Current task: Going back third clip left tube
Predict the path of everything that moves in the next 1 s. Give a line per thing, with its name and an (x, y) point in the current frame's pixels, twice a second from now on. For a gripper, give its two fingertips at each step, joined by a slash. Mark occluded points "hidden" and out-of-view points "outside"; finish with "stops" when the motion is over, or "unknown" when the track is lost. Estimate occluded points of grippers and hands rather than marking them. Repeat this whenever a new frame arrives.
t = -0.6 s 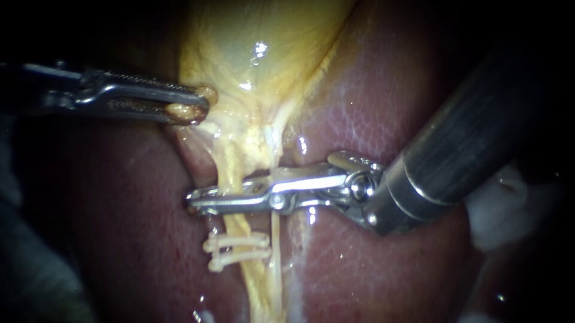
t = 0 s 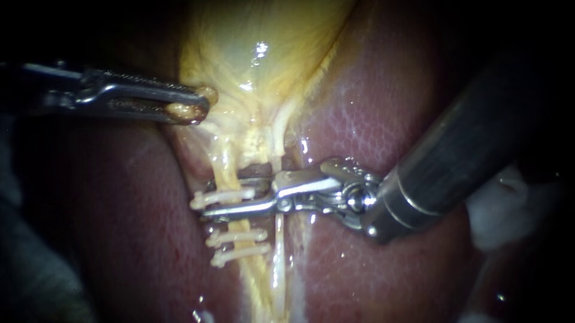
right gripper: (196, 195)/(202, 215) (278, 176)/(280, 228) (338, 159)/(338, 219)

